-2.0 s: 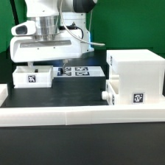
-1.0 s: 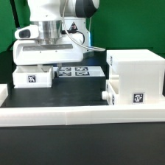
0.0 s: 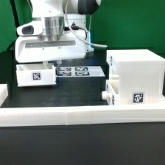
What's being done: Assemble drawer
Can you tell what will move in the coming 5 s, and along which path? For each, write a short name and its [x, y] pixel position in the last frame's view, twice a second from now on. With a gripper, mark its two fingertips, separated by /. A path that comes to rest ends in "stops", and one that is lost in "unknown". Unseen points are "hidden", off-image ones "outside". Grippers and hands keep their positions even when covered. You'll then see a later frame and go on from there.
white drawer with knob: [36, 75] [39, 72] [44, 73] [50, 74] [58, 73] [66, 74] [73, 76] [80, 77] [88, 79] [93, 79] [96, 79]
gripper: [52, 75]/[53, 75] [53, 69]/[54, 69] [50, 72]/[51, 71] [49, 72]/[50, 71] [52, 71]/[52, 71] [57, 71]/[57, 71] [65, 72]/[65, 71] [76, 75]/[76, 75] [79, 77]/[79, 76] [84, 76]/[84, 76] [86, 77]/[86, 76]

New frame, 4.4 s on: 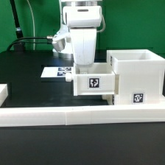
white drawer with knob: [93, 79] [96, 79] [97, 80] [96, 79] [98, 79] [101, 79] [101, 80] [101, 80] [101, 80] [101, 80] [106, 79]
gripper: [83, 76]/[83, 76] [86, 77]/[86, 76] [88, 77]/[88, 76] [86, 77]/[86, 76] [87, 77]/[86, 77] [89, 77]/[89, 76] [89, 74]/[87, 70] [75, 64]/[72, 57] [60, 64]/[57, 57] [59, 76]/[57, 66] [71, 80]/[70, 69]

